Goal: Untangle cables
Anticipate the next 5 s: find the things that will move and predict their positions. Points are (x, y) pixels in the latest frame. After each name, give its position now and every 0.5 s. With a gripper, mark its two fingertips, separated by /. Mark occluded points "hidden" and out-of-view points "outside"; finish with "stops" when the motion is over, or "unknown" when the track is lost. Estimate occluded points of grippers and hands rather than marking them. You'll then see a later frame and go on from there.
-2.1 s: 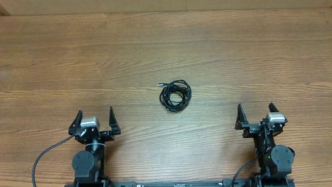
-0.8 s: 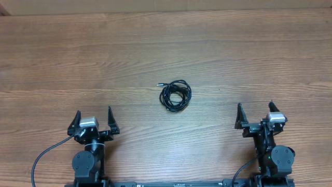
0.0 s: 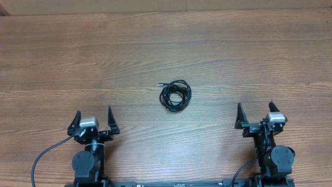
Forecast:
robot's left gripper: (81, 111)/(109, 108) (110, 109)/(131, 113) (118, 112)/(130, 111) (118, 113)/(129, 111) (117, 113)/(130, 112) (117, 113)/(130, 112) (117, 113)/(130, 112) (115, 104)/(130, 115) (100, 113)/(129, 131) (103, 102)/(131, 111) (110, 95)/(136, 94)
robot's right gripper: (240, 105)/(269, 103) (240, 105)/(269, 103) (240, 105)/(269, 103) (240, 105)/(269, 103) (240, 105)/(269, 103) (240, 105)/(269, 103) (240, 105)/(269, 103) (240, 105)/(269, 103) (217, 120)/(238, 105) (224, 128)/(244, 104) (232, 110)/(254, 98)

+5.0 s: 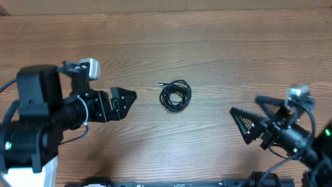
robot's left gripper: (110, 95)/(136, 94) (120, 112)/(151, 112) (125, 101)/(155, 99) (144, 109)/(172, 107) (147, 92)/(174, 85) (148, 95)/(173, 89) (155, 99)/(168, 96) (163, 104)/(174, 99) (165, 101)/(176, 97) (166, 101)/(175, 97) (167, 101)/(171, 99)
robot's right gripper: (232, 110)/(254, 98) (229, 103)/(245, 104) (216, 94)/(239, 103) (214, 90)/(237, 100) (216, 88)/(239, 97) stops

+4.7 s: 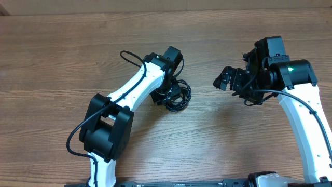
black cable bundle: (176, 96) (177, 97) (176, 97) (174, 97) (172, 98) (173, 98) (173, 98) (173, 97) (175, 95) (181, 94) (186, 93)
robot's left gripper: (165, 103)/(174, 99) (168, 100)/(168, 100) (171, 92)/(171, 92) (170, 83)/(170, 83) (160, 94)/(177, 90) (161, 103)/(175, 97) (164, 99)/(172, 95) (169, 97)/(169, 97) (178, 72)/(178, 72) (179, 72)/(179, 72) (190, 79)/(190, 79)
robot's right gripper: (215, 85)/(239, 95) (215, 85)/(239, 95) (215, 85)/(239, 95) (214, 86)/(237, 96) (212, 86)/(235, 96) (213, 87)/(237, 96) (212, 88)/(235, 98) (212, 90)/(234, 100) (210, 90)/(232, 100) (203, 87)/(223, 98) (194, 85)/(209, 92)

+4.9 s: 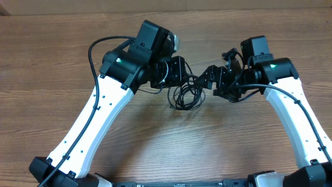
black cable bundle: (186, 93) (187, 95) (186, 96) (182, 97) (179, 100) (175, 101) (173, 102) stops
robot's left gripper: (188, 78)/(188, 78) (187, 82)/(187, 82) (172, 84)/(172, 84) (158, 83)/(158, 83) (150, 84)/(150, 84) (167, 80)/(167, 80) (183, 67)/(183, 67) (167, 72)/(167, 72) (144, 90)/(168, 84) (128, 95)/(156, 85) (140, 103)/(164, 93)
robot's right gripper: (196, 85)/(213, 93) (200, 87)/(206, 90) (208, 89)/(209, 90) (215, 91)/(215, 91) (218, 91)/(223, 93) (194, 90)/(215, 97) (192, 91)/(214, 97) (192, 98)/(213, 104) (188, 99)/(209, 105) (204, 93)/(225, 104) (214, 90)/(234, 102)

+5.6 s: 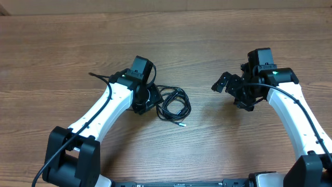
black cable bundle: (173, 104) (173, 97) (172, 89) (172, 85) (168, 94) (167, 101) (173, 100) (175, 99) (161, 98) (146, 95) (129, 98)
robot's left gripper: (150, 107)/(160, 101) (162, 99)/(162, 98) (179, 65)/(179, 65) (172, 55)/(172, 55) (180, 59)/(180, 59) (180, 53)/(180, 53) (182, 23)/(182, 23) (131, 13)/(131, 13) (83, 32)/(83, 32) (50, 3)/(50, 3) (74, 16)/(74, 16)
robot's right gripper: (214, 90)/(234, 102) (214, 91)/(234, 103) (213, 99)/(233, 112) (211, 101)/(231, 113) (202, 100)/(222, 111) (199, 99)/(217, 109) (199, 99)/(217, 110) (200, 100)/(219, 110) (201, 100)/(221, 110) (190, 111)/(209, 114) (179, 108)/(197, 109)

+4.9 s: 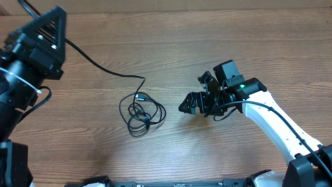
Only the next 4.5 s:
black cable bundle: (129, 98) (130, 98) (130, 98) (131, 102) (132, 108) (134, 110) (138, 110) (141, 111) stops
robot's left gripper: (64, 12)/(64, 12) (87, 19)/(87, 19) (91, 27)/(91, 27) (95, 38)/(95, 38) (83, 62)/(83, 62) (93, 76)/(93, 76) (122, 75)/(122, 75) (135, 74)/(135, 74) (136, 71)/(137, 71) (137, 76)/(137, 76)
robot's right gripper: (181, 110)/(200, 111) (167, 113)/(181, 106) (148, 111)/(166, 102) (146, 105)/(166, 99) (139, 106)/(157, 98) (146, 108)/(165, 97) (148, 112)/(164, 96) (149, 113)/(163, 94) (153, 105)/(169, 88) (151, 98)/(166, 82)

